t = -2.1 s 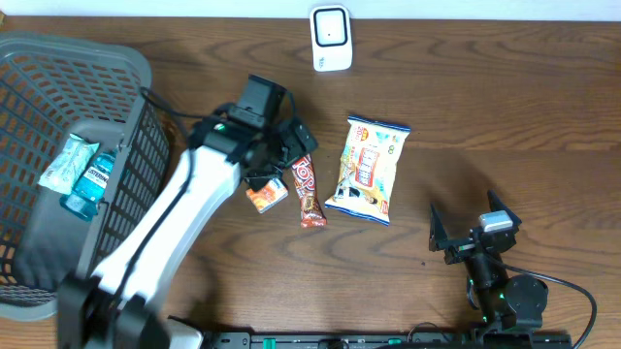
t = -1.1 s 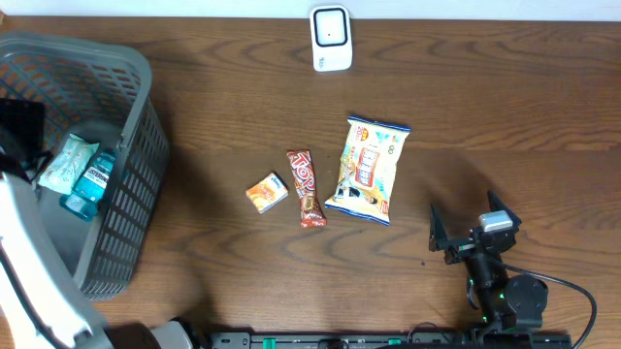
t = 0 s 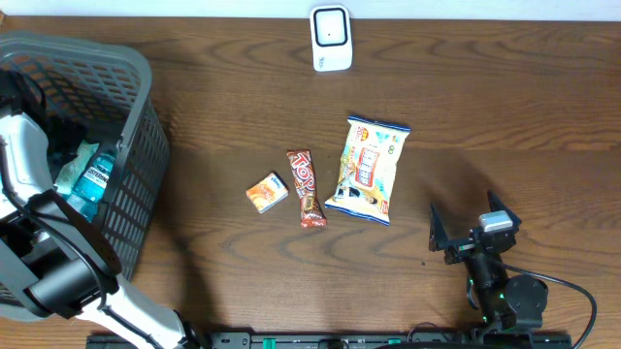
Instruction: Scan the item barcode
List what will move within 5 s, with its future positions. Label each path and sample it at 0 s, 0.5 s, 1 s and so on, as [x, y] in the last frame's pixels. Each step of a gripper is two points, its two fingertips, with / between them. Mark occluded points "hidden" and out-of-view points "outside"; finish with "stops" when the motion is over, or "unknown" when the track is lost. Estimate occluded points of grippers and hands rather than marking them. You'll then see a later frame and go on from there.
gray plastic basket: [76, 174] [71, 173] [66, 171] stops
pale teal wipes packet: [73, 167] [65, 163] [57, 158] [58, 166] [57, 168] [57, 169] [57, 174] [57, 179] [56, 185] stops
robot's left gripper: [48, 186]/[72, 145] [40, 216]/[54, 172] [55, 212]/[64, 176] [54, 191]/[54, 189] outside/[5, 149] [34, 204]/[49, 161] [45, 204]/[58, 164] [53, 188]/[53, 187] outside [17, 203]/[28, 157] [45, 204]/[46, 158]

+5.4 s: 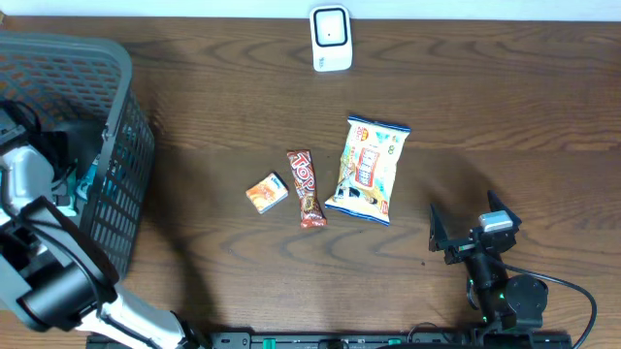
gray plastic basket: [64, 170] [64, 170] [66, 174] [72, 190] stops
pale teal wipes packet: [57, 188] [58, 189] [61, 193] [80, 200] [111, 162] [142, 124] [280, 164] [316, 218] [325, 229] [320, 224] [313, 206]
blue mouthwash bottle: [94, 176] [94, 176] [98, 179] [115, 187] hidden hidden [115, 187] stops
red candy bar: [307, 188] [307, 188] [307, 188] [307, 188] [307, 188] [307, 188] [307, 188] [307, 188] [307, 188] [307, 175] [304, 161]
small orange packet: [267, 193] [267, 193] [267, 193] [267, 193] [267, 193] [267, 193] hidden [267, 193] [267, 193] [263, 191] [255, 187]
robot's left gripper: [54, 195]/[55, 150] [56, 194]/[61, 165] [62, 188]/[62, 185] [63, 200]/[64, 197] [28, 163]/[29, 160] [123, 117]/[124, 115] [309, 149]/[310, 149] [320, 225]/[321, 225] [340, 228]/[342, 228] [328, 226]/[329, 226] [272, 197]/[315, 204]

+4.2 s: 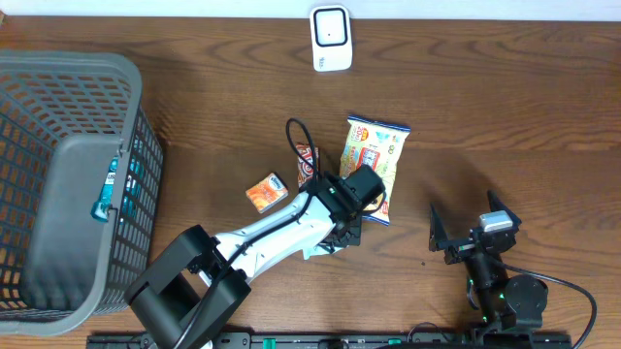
pale teal wipes packet: [323, 234] [317, 215] [310, 197] [305, 197] [305, 196] [304, 198] [303, 202] stops
red candy bar: [309, 182] [306, 168] [303, 154] stops
small orange packet: [267, 193] [259, 189] [251, 186] stops
robot's left gripper: [336, 236]/[337, 236] [308, 203]/[311, 203] [293, 176]/[312, 178] [301, 186]/[303, 186] [306, 198]/[308, 197] [310, 207]/[311, 206] [314, 210]/[316, 210] [313, 189]/[315, 188] [311, 205]/[313, 205] [309, 197]/[310, 197] [298, 201]/[300, 200]

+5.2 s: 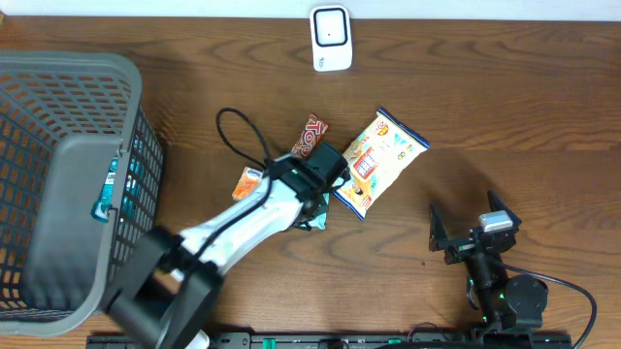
pale teal wipes packet: [302, 207] [289, 216] [281, 221] stops
blue mouthwash bottle: [115, 187] [115, 187] [115, 187] [115, 187] [115, 187] [115, 187] [113, 187] [107, 187] [102, 187] stops
robot's left gripper: [295, 212]/[297, 212] [266, 228]/[268, 227] [222, 136]/[278, 121] outside/[47, 127] [21, 187]/[66, 150] [65, 166]/[114, 151] [84, 169]/[129, 162] [72, 180]/[120, 174] [72, 185]/[118, 171] [79, 188]/[120, 165] [87, 179]/[112, 165]

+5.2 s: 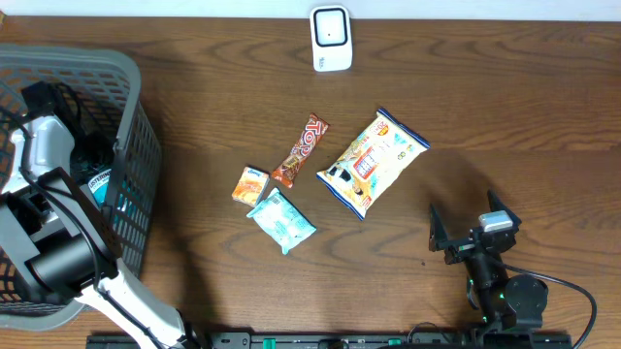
blue mouthwash bottle: [102, 183] [90, 182] [129, 153] [168, 123] [251, 116] [376, 141] [394, 162] [404, 174] [407, 183] [411, 191] [412, 196]
robot's left gripper: [86, 180]/[112, 165] [64, 172]/[93, 156] outside/[19, 100] [55, 94]/[87, 80] [237, 81]/[260, 77] [370, 114]/[395, 113] [380, 143]/[405, 142] [393, 154]/[419, 156] [380, 148]/[422, 153] [357, 115]/[405, 128] [288, 68]/[347, 83]

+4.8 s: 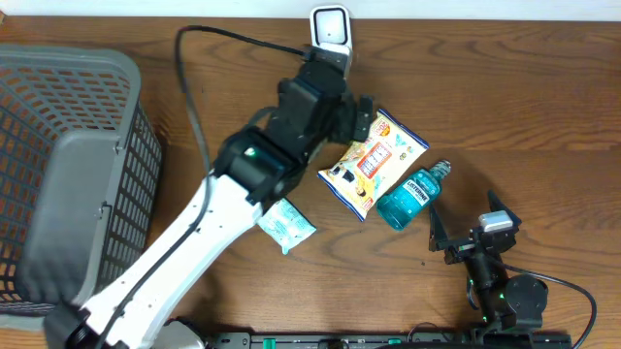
robot's left gripper: [316, 87]/[370, 100] [204, 24]/[275, 34] [48, 3]/[132, 5] outside/[86, 36] outside/[73, 111] outside/[82, 144] outside/[50, 223] outside/[62, 255] outside/[54, 294] outside outside
robot's right gripper: [432, 204]/[484, 192] [432, 204]/[484, 192] [432, 204]/[484, 192] [432, 204]/[484, 192] [429, 205]/[481, 192] [409, 219]/[437, 206] [403, 229]/[408, 227] [401, 232]/[404, 231] [405, 231]/[412, 244] [434, 174]/[457, 209] [408, 136]/[450, 165]

